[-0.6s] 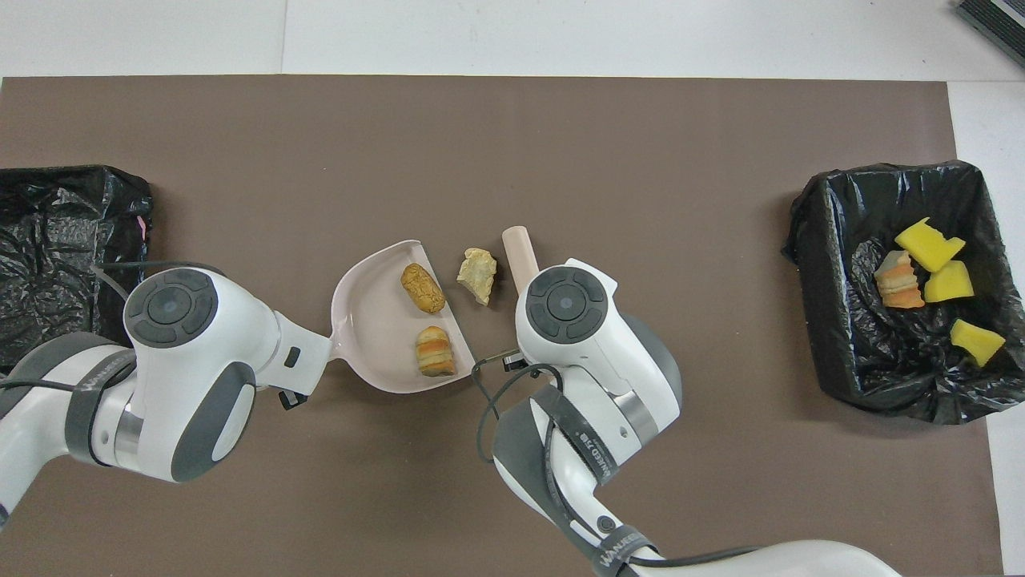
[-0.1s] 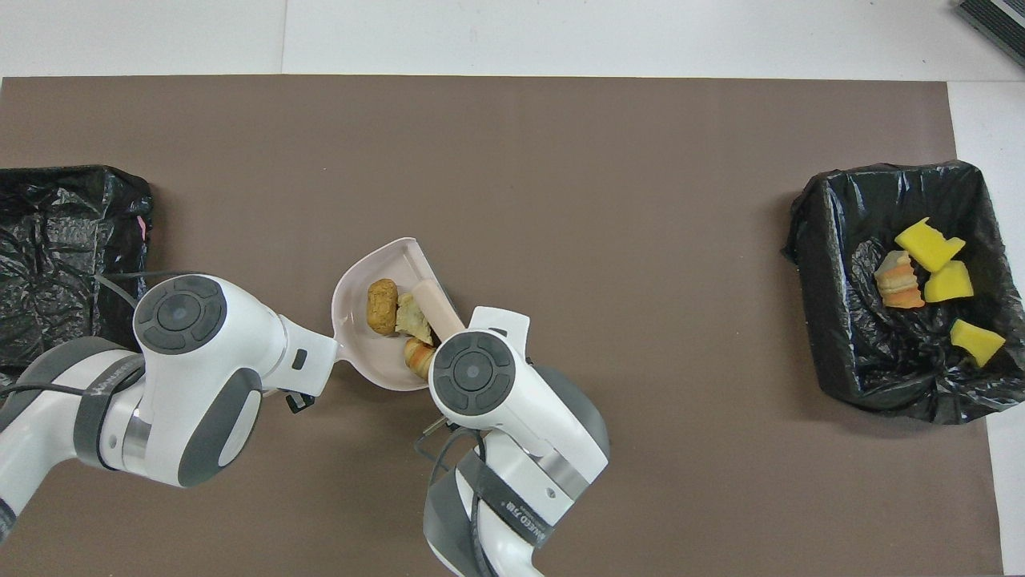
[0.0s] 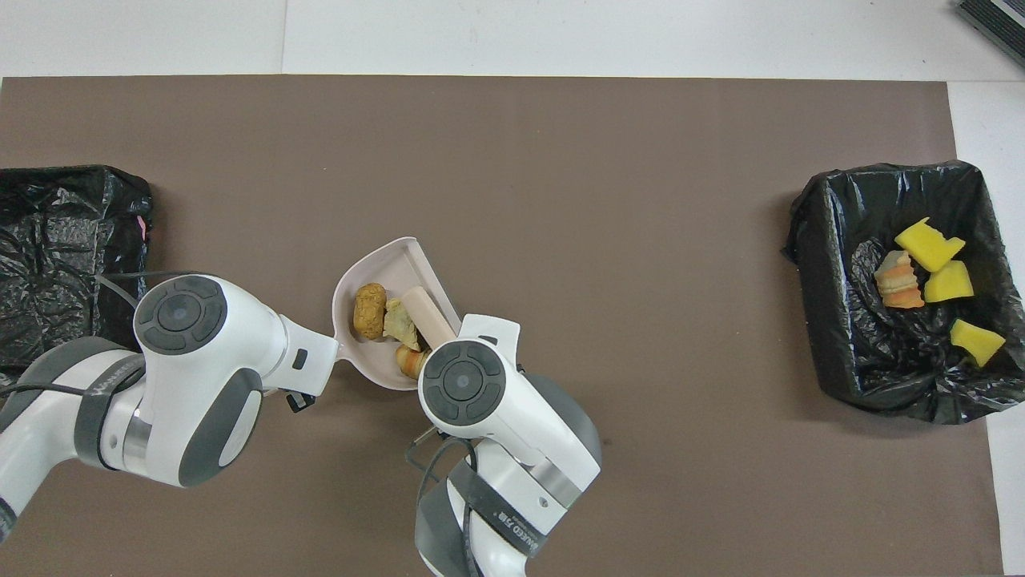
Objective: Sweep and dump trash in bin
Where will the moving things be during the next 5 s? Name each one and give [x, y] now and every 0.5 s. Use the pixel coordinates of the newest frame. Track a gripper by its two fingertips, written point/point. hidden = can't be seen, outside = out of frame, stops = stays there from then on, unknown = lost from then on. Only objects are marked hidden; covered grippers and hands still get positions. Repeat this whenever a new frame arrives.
pale pink dustpan: [386, 321] [369, 289] [351, 257] [229, 222] [74, 224] [4, 290] [3, 337] hidden hidden [4, 242] [103, 178]
beige hand brush: [455, 362] [492, 370] [529, 378] [466, 442] [443, 463] [445, 473] stops
brown oval nugget: [370, 311] [342, 282] [314, 252] [191, 226] [34, 241] hidden hidden [6, 241] [3, 231] [3, 231] hidden
pale yellow food chunk: [400, 324] [376, 289] [351, 254] [234, 219] [67, 222] hidden hidden [17, 323] [58, 330] stops
orange striped bread piece: [412, 362] [395, 328] [378, 294] [272, 254] [112, 249] [18, 277] hidden [36, 278] [46, 285] stops
robot's left gripper: [305, 376]/[296, 358] [311, 355]/[301, 337] [275, 330]/[262, 314] [155, 312]/[137, 298] outside outside outside outside outside outside outside
robot's right gripper: [493, 400]/[479, 410] [530, 380]/[514, 388] [554, 429]/[536, 435] [477, 501]/[459, 502] [447, 516]/[429, 516] [471, 503]/[414, 505] [548, 433]/[476, 445] [651, 358]/[576, 379] [765, 302]/[692, 323] [897, 259]/[818, 269] [1019, 267]/[930, 266]

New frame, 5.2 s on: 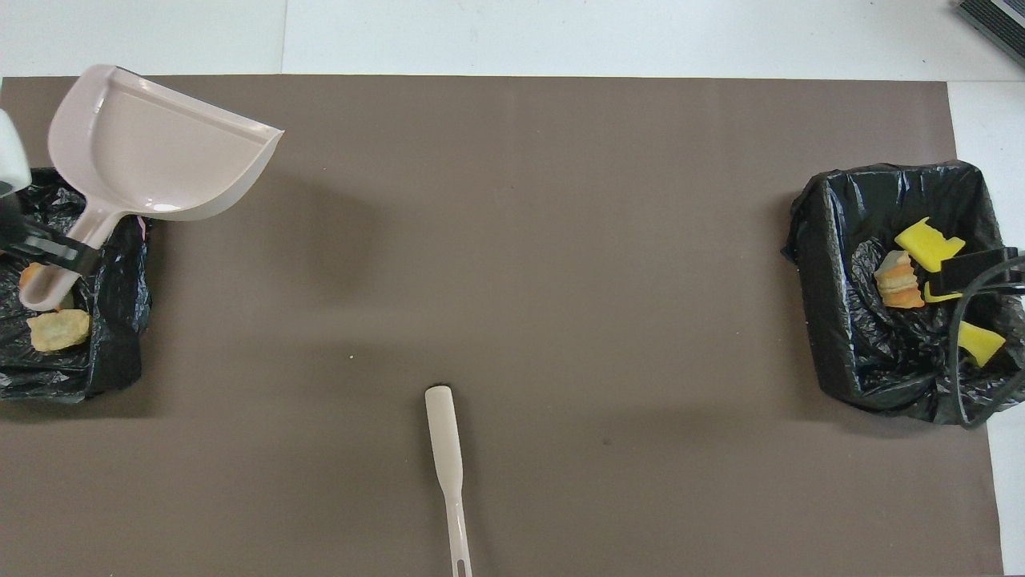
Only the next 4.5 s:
pale pink dustpan: [151, 163] [332, 173] [443, 216] [456, 241] [467, 265] stops
robot's left gripper: [91, 263]/[65, 253] [320, 270]/[295, 267] [433, 305]/[412, 301] [451, 334]/[431, 331] [462, 344]/[442, 342] [466, 332]/[409, 332] [341, 288]/[276, 295] [213, 304]/[142, 303] [107, 306]/[18, 301] [107, 300]/[16, 298]

